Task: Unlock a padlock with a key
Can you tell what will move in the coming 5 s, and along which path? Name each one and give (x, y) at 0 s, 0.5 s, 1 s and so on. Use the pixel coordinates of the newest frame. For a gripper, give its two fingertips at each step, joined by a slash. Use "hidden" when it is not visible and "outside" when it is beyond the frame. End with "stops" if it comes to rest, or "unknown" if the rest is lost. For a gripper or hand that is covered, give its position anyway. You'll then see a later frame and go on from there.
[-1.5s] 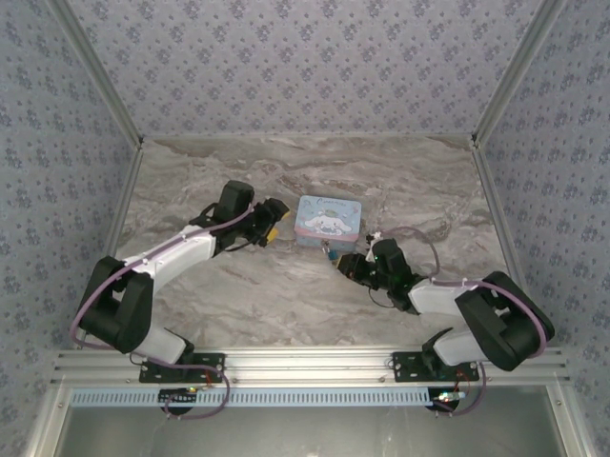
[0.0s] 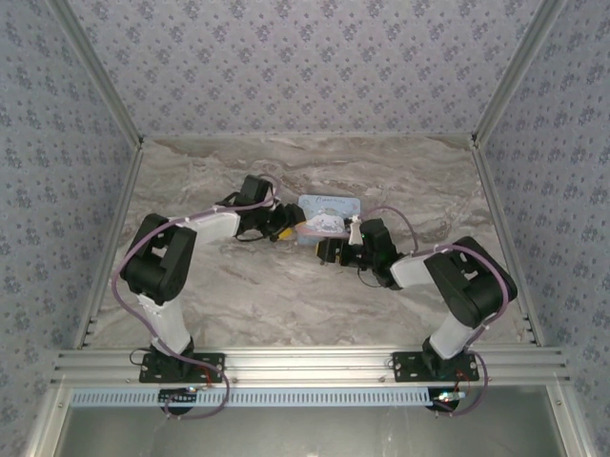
light blue cartoon tin box: (329, 221) (329, 221) (328, 220) (328, 220) (328, 220) (327, 220) (326, 218) (326, 216) (324, 216) (319, 216) (315, 216)
small teal padlock: hidden hidden hidden (321, 251) (321, 251) (326, 252) (331, 250) (335, 247) (339, 248) (342, 253) (344, 258)
small silver key: hidden hidden hidden (316, 258) (316, 258) (321, 259) (327, 257) (332, 253) (336, 255) (339, 260) (342, 266)
robot's left gripper: (293, 229)/(306, 220) (294, 229)/(306, 219) (294, 229)/(306, 219) (293, 228)/(306, 219) (293, 228)/(305, 219) (293, 230)/(305, 220) (292, 231)/(304, 222) (294, 232)/(306, 223) (294, 233)/(306, 224) (291, 233)/(303, 223) (266, 226)/(283, 216)
robot's right gripper: (316, 246)/(329, 247) (315, 242)/(326, 242) (320, 242)/(327, 242) (323, 243)/(324, 243) (325, 243)/(325, 243) (332, 243)/(333, 244) (334, 241)/(335, 241) (341, 236)/(341, 236) (344, 233)/(345, 234) (356, 232)/(357, 232) (352, 242)/(352, 242)

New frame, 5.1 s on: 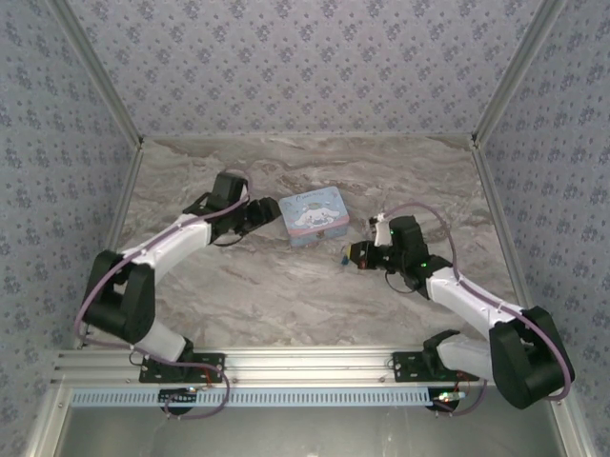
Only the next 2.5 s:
small teal padlock: (345, 259) (345, 275) (344, 291) (344, 304) stops
small silver key: (343, 267) (343, 283) (344, 300) (344, 313) stops
robot's left gripper: (259, 219)/(277, 209) (227, 203)/(250, 191) (212, 208)/(236, 194) (156, 222)/(187, 203) (141, 240)/(173, 222) (152, 225)/(186, 214)
robot's right gripper: (347, 249)/(348, 249) (341, 287)/(342, 287) (339, 281)/(349, 281) (385, 231)/(417, 235) (413, 227)/(446, 231) (409, 218)/(441, 220)

